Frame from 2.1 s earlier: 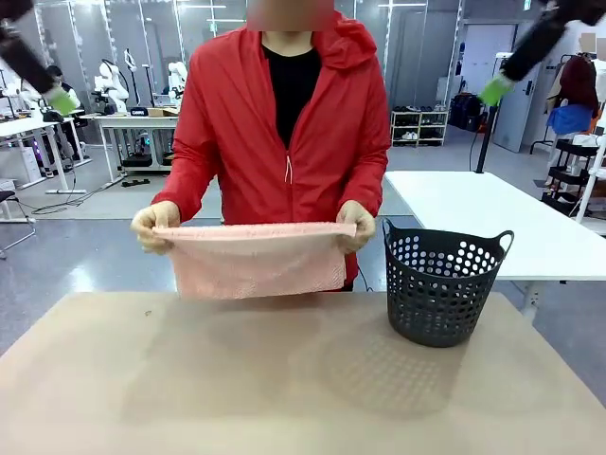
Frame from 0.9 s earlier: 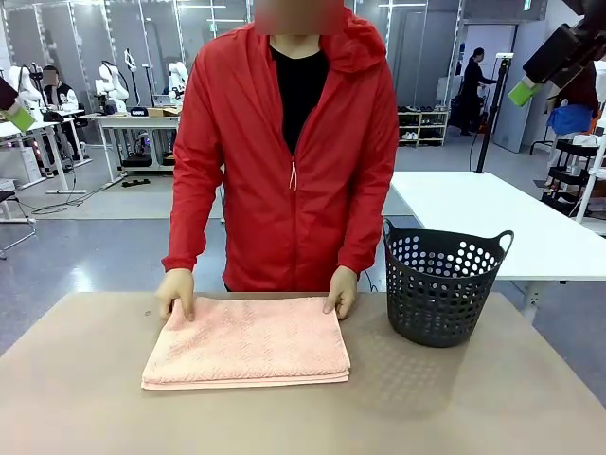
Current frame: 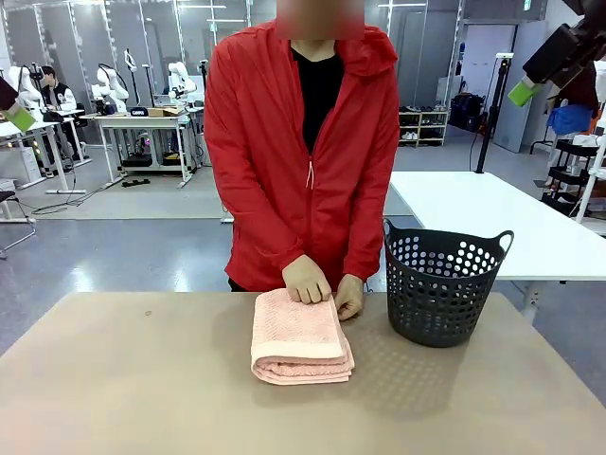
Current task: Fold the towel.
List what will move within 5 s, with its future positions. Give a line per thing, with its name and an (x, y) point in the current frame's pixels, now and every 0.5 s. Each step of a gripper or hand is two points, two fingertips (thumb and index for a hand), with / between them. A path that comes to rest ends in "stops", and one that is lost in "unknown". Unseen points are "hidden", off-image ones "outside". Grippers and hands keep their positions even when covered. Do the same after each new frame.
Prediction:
pink towel: (301, 339) (301, 339) (295, 355) (288, 380) (287, 390) stops
black perforated basket: (442, 284) (442, 284) (442, 284) (442, 284) (442, 284) (442, 284) (432, 277) (436, 236) (463, 184) (469, 177) (479, 182)
hand on the left: (328, 291)/(326, 300) (312, 266)/(313, 278) (252, 263)/(250, 273) (205, 281)/(198, 287) (200, 292)/(192, 298) outside outside (284, 287)/(278, 296) (365, 270)/(358, 279) (389, 258)/(382, 267) (385, 255)/(377, 263)
hand on the right: (334, 309)/(340, 317) (319, 296)/(337, 309) (316, 311)/(334, 322) (317, 329)/(333, 338) (329, 303)/(340, 308) (373, 254)/(368, 265) (401, 225)/(390, 240) (409, 204)/(404, 212) (434, 166)/(430, 177) (440, 157)/(439, 171) (449, 155)/(449, 171)
robot's left gripper: (25, 126)/outside (25, 126)/outside (25, 126)/outside (25, 126)/outside (25, 126)/outside (25, 126)/outside (46, 154)/(11, 143) (117, 281)/(88, 285) (181, 327)/(160, 342) (218, 353)/(199, 373) (245, 351)/(227, 375)

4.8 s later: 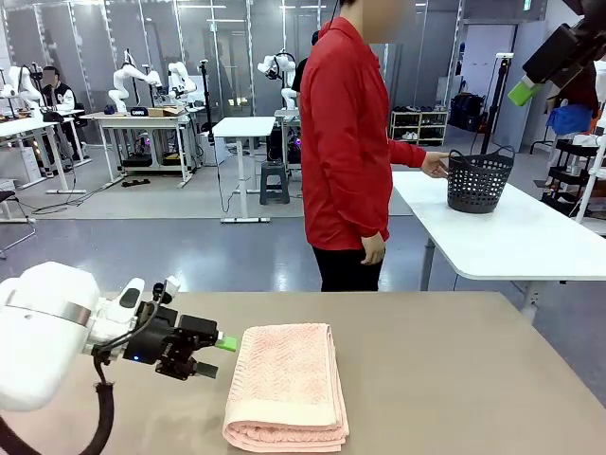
pink towel: (287, 390) (287, 389) (288, 389) (287, 388) (275, 384) (211, 373) (108, 363) (69, 362) (63, 364) stops
hand on the left: (383, 254)/(375, 263) (389, 255)/(381, 264) (395, 257)/(387, 266) (401, 261)/(393, 271) (408, 273)/(398, 284) (419, 263)/(409, 274) (410, 248)/(402, 257) (397, 242)/(389, 251) (397, 244)/(389, 253) (401, 248)/(392, 256) (401, 250)/(393, 258)
robot's left gripper: (236, 349)/(218, 371) (253, 359)/(233, 382) (265, 368)/(249, 388) (268, 373)/(259, 384) (261, 371)/(257, 375) (197, 353)/(194, 357) (90, 340)/(88, 343) (41, 341)/(36, 347) (41, 333)/(23, 349) (27, 327)/(1, 343) (23, 328)/outside

